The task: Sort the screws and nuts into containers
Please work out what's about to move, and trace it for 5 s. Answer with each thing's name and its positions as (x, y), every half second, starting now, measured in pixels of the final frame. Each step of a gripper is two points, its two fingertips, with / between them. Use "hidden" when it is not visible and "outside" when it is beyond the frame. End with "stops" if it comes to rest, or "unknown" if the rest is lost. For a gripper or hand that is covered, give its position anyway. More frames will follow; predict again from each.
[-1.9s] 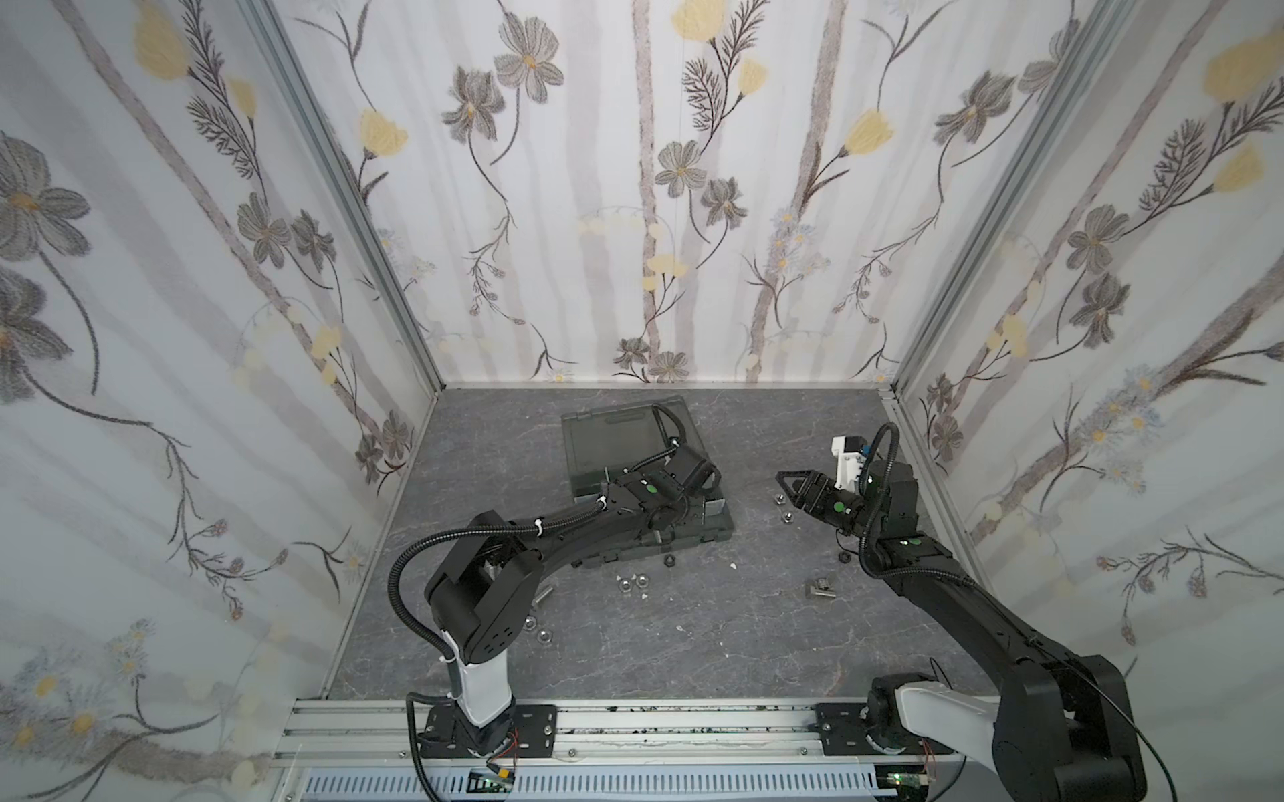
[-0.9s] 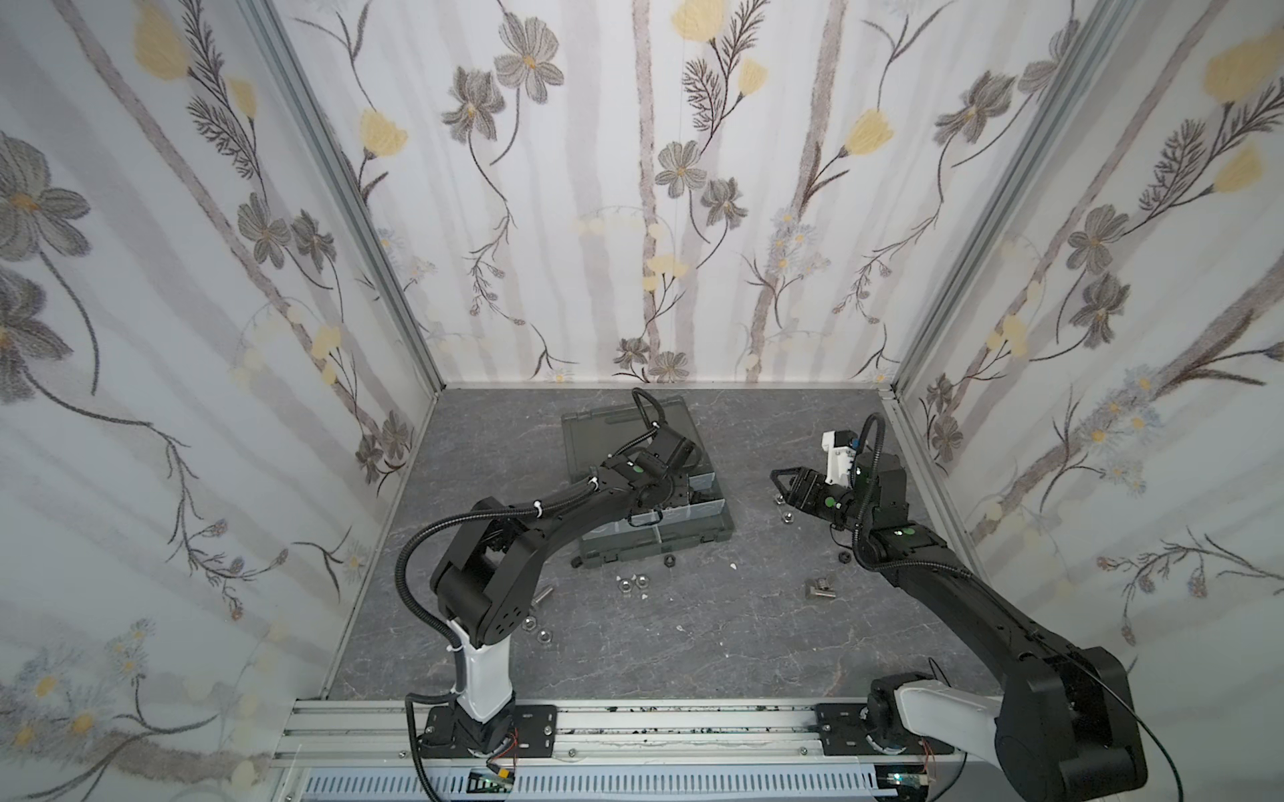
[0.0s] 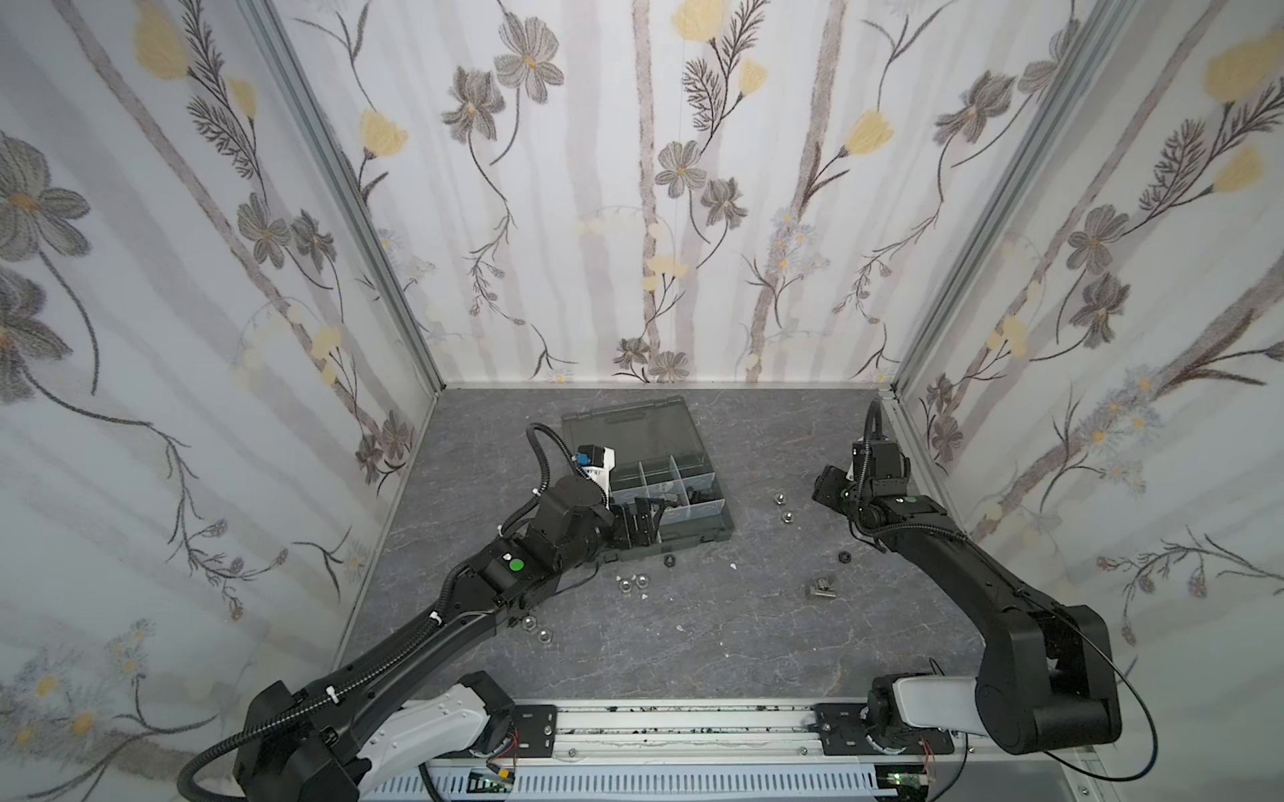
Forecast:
left gripper: (654, 539)/(664, 503) (638, 541)/(648, 499) (630, 545)/(640, 502) (623, 549)/(633, 505) stops
right gripper: (819, 477)/(815, 497) (829, 493)/(823, 509) (826, 489)/(821, 504) (824, 484)/(819, 498) (820, 482)/(816, 496) (815, 483)/(810, 499) (782, 475)/(778, 493) (774, 495)/(774, 515) (782, 541)/(784, 563) (776, 559)/(780, 579) (768, 561)/(774, 581)

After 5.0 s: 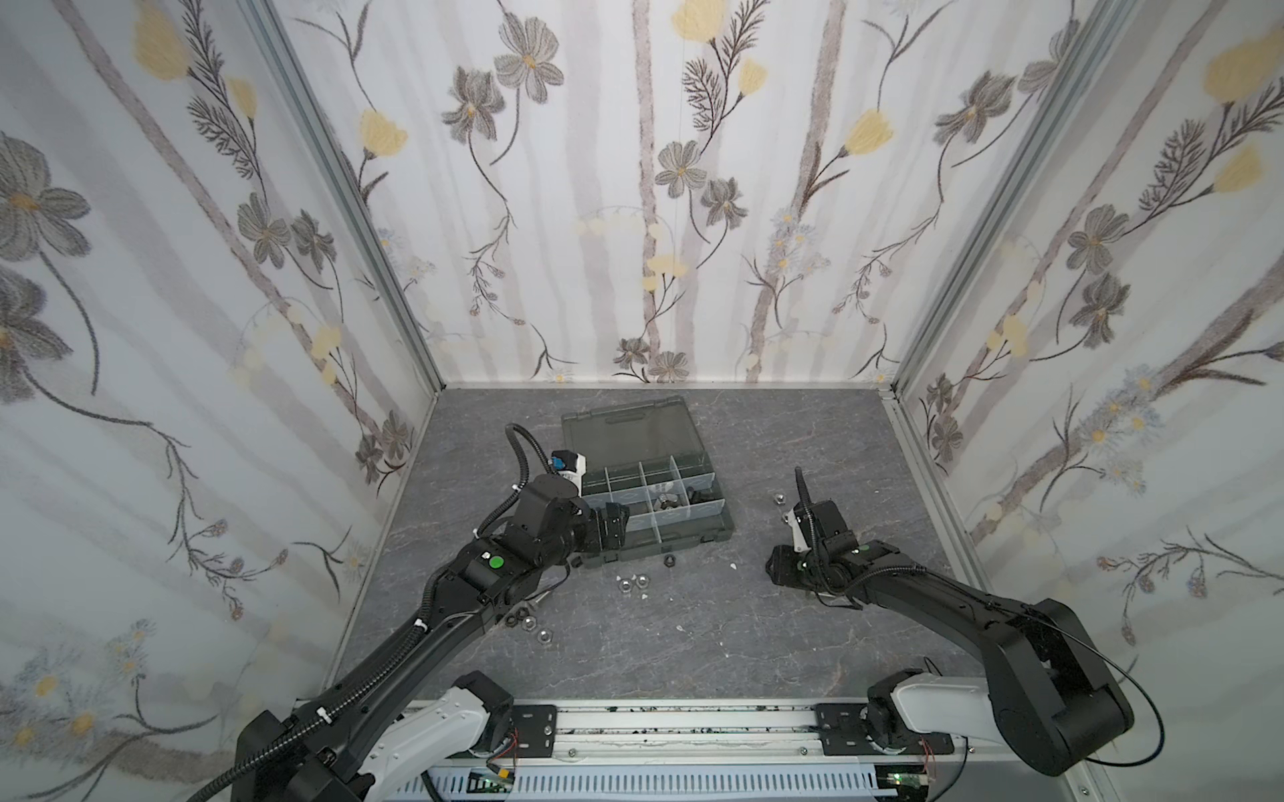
right gripper: (768, 561)/(774, 581) (768, 547)/(776, 567) (766, 554)/(774, 571) (765, 559)/(773, 574) (766, 560)/(774, 577) (764, 562)/(770, 582) (750, 541)/(756, 562) (717, 499)/(723, 520) (674, 485)/(680, 503) (662, 485)/(668, 501) (698, 469)/(708, 493)

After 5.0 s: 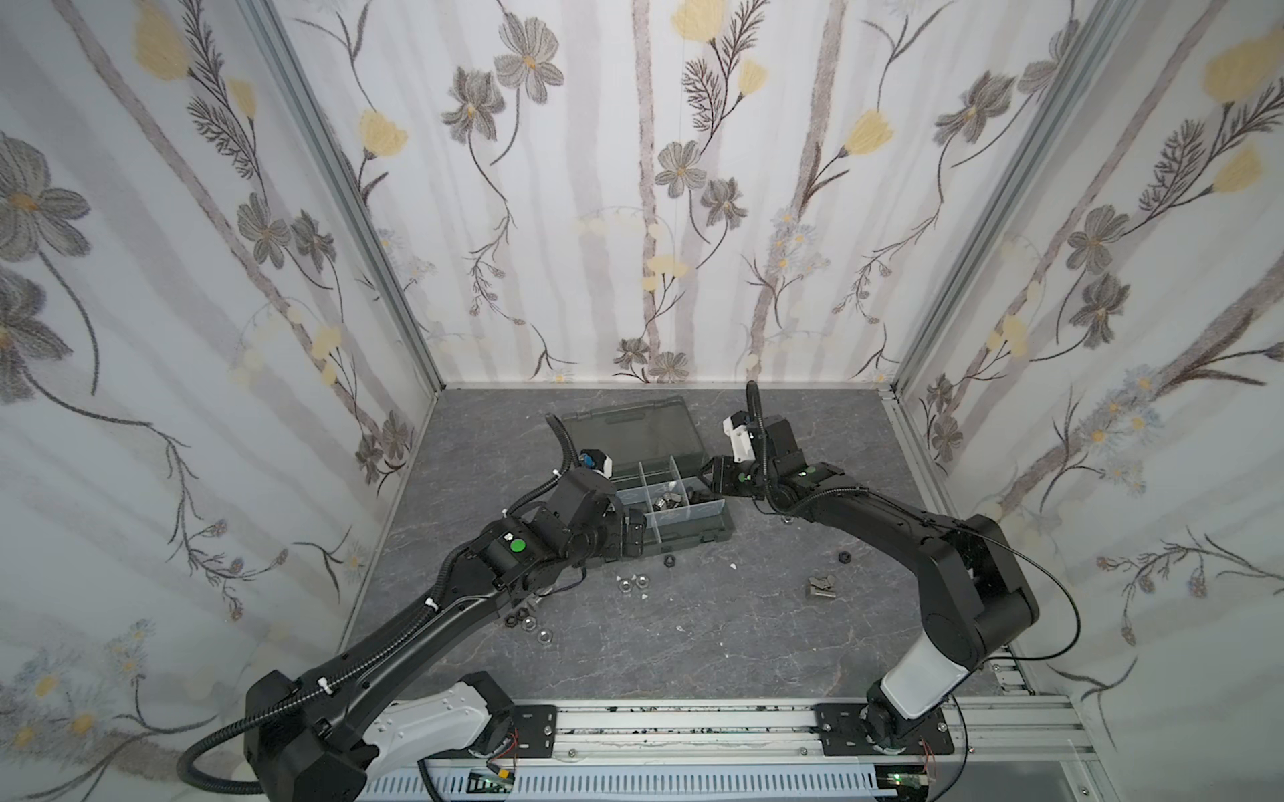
left gripper: (640, 553)/(644, 515) (710, 561)/(718, 533) (772, 565)/(789, 537) (799, 584)/(815, 559) (813, 591)/(830, 567) (823, 601)/(841, 579) (823, 597)/(838, 579) (821, 593)/(835, 577) (811, 577)/(825, 559) (781, 551)/(795, 531) (734, 525)/(746, 506)
right gripper: (698, 469)/(708, 493) (780, 473)/(795, 501) (816, 477)/(833, 511) (847, 455)/(864, 496) (855, 443)/(872, 488) (857, 435)/(873, 483) (855, 438)/(873, 486) (857, 439)/(873, 487) (857, 439)/(873, 487) (857, 441)/(873, 489) (847, 450)/(864, 495)

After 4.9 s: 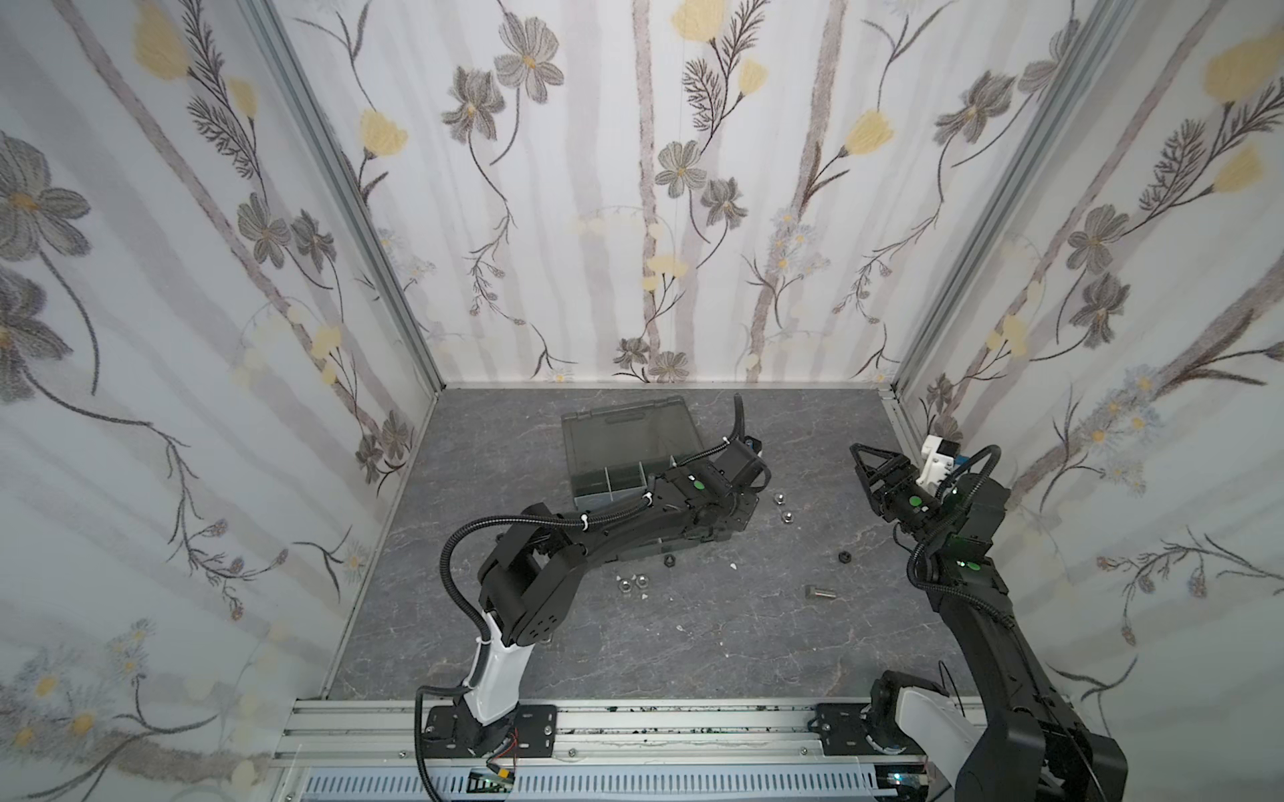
left gripper: (742, 527)/(754, 507) (699, 514)/(711, 502) (679, 509)/(691, 499) (673, 508)/(683, 486) (669, 513)/(675, 480) (660, 527)/(664, 491) (647, 544)/(651, 507) (633, 561)/(637, 523) (625, 572)/(627, 533) (625, 582)/(627, 543) (627, 591)/(629, 553)
right gripper: (853, 447)/(869, 493) (825, 461)/(844, 503) (811, 471)/(831, 508) (797, 476)/(812, 506) (789, 482)/(793, 506) (786, 489)/(786, 510) (783, 495)/(783, 516) (780, 501)/(780, 521) (777, 500)/(777, 520) (744, 504)/(747, 525) (708, 515)/(714, 535)

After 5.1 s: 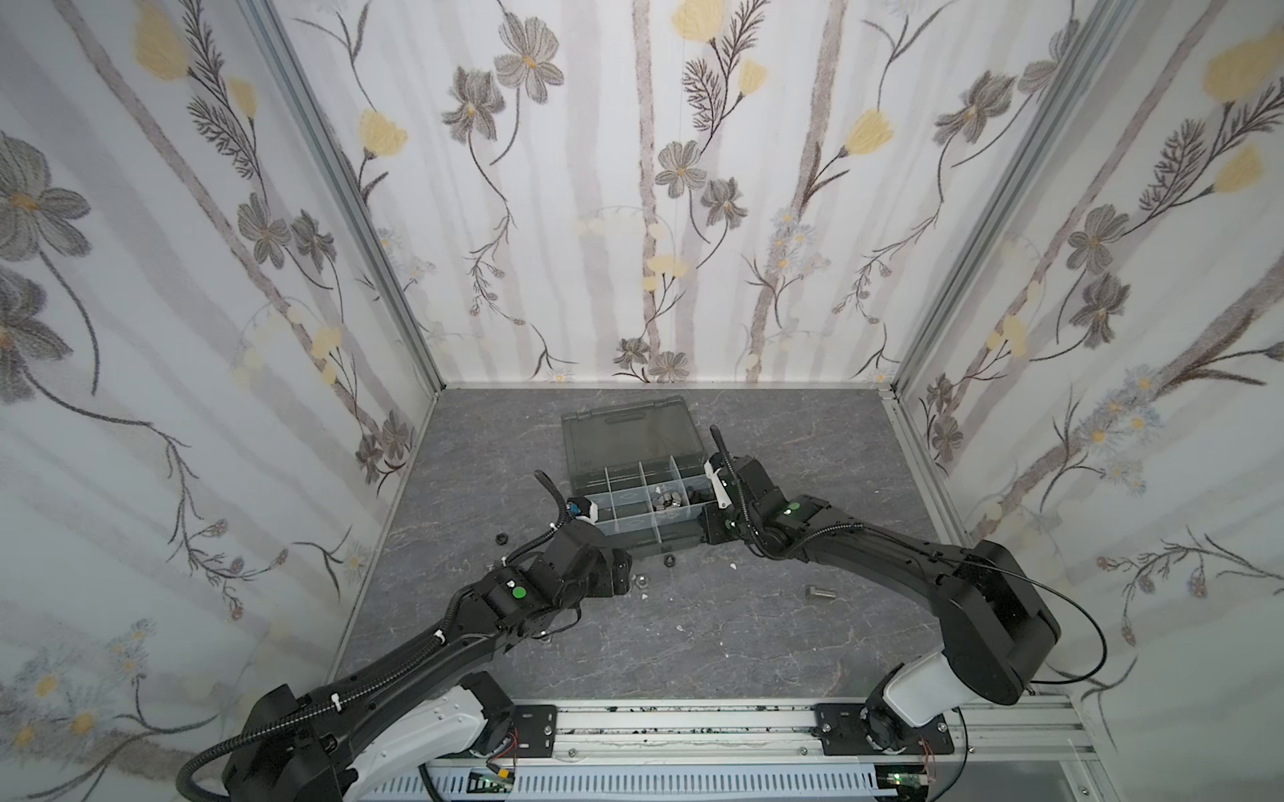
left gripper: (628, 593)/(630, 555) (632, 601)/(634, 563) (632, 606)/(634, 567) (634, 601)/(636, 563) (632, 600)/(632, 560) (630, 603)/(630, 563) (630, 605)/(630, 565) (630, 608)/(630, 568) (630, 611)/(630, 574) (628, 613)/(632, 580) (633, 612)/(638, 586)
right gripper: (702, 521)/(708, 541) (692, 517)/(702, 541) (692, 517)/(702, 541) (679, 565)/(691, 589) (673, 563)/(684, 584) (674, 560)/(683, 579) (676, 546)/(685, 565) (684, 522)/(690, 541) (683, 507)/(691, 529) (692, 496)/(701, 526) (705, 496)/(717, 530)

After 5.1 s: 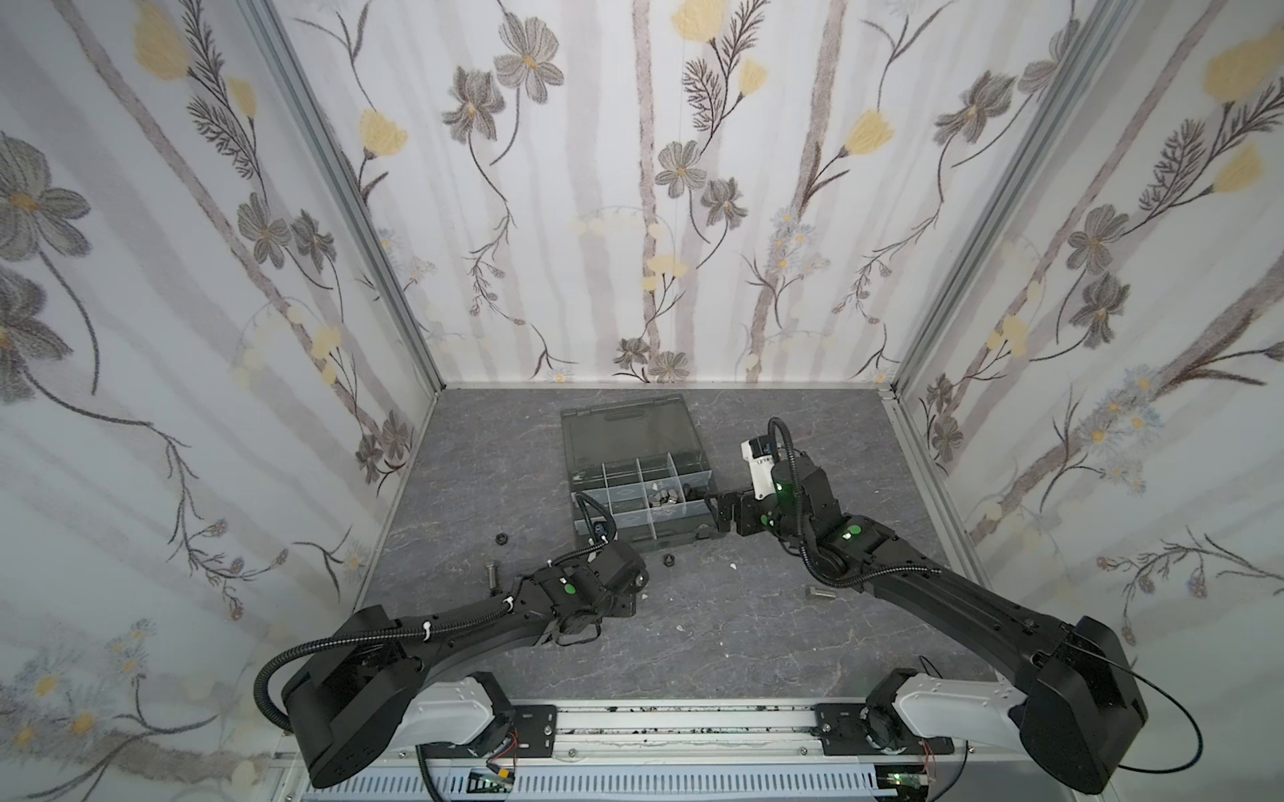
left gripper: (634, 612)/(640, 587) (640, 612)/(646, 593) (645, 610)/(651, 594) (647, 610)/(653, 595) (656, 599)/(662, 585) (675, 574)/(681, 560) (685, 549)/(692, 537) (687, 541)/(696, 526) (685, 540)/(688, 506) (657, 559)/(660, 519) (642, 575)/(646, 533)
right gripper: (708, 497)/(720, 531) (718, 495)/(728, 531) (723, 493)/(733, 529) (724, 493)/(734, 529) (725, 497)/(736, 534) (727, 508)/(741, 544) (738, 524)/(751, 559) (752, 529)/(761, 562) (758, 515)/(762, 544) (757, 498)/(759, 527) (760, 491)/(760, 515)

